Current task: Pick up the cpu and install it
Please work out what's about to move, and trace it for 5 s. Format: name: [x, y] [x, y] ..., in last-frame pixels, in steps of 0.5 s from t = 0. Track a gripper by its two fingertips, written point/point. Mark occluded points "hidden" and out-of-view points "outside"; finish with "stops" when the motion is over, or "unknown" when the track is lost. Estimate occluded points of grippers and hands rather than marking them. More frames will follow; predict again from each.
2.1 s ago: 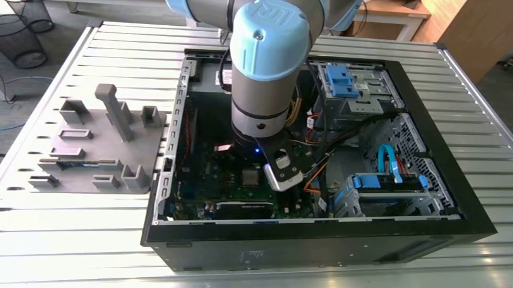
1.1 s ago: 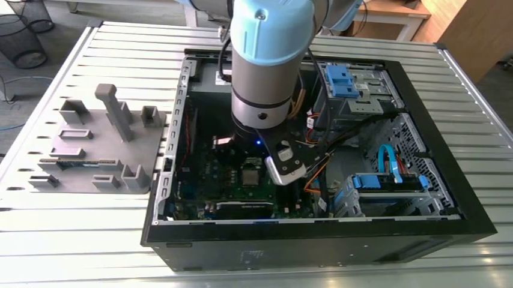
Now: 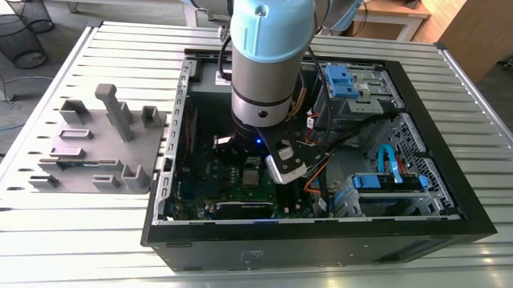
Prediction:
gripper: [264, 175]/[243, 175] [260, 175]/[248, 175] [254, 175]/[254, 175] [254, 175]/[254, 175] [254, 176]/[254, 176] [254, 177]/[253, 177] stops

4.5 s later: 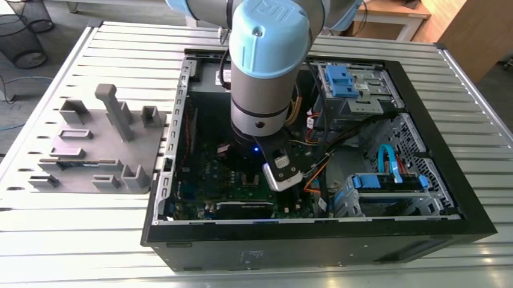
gripper: [253, 180]/[253, 180] [253, 180]/[253, 180] [253, 180]/[253, 180] [254, 179]/[253, 179] [254, 175]/[254, 175] [254, 171]/[254, 171] [255, 166]/[255, 166] [255, 164]/[255, 164] stops

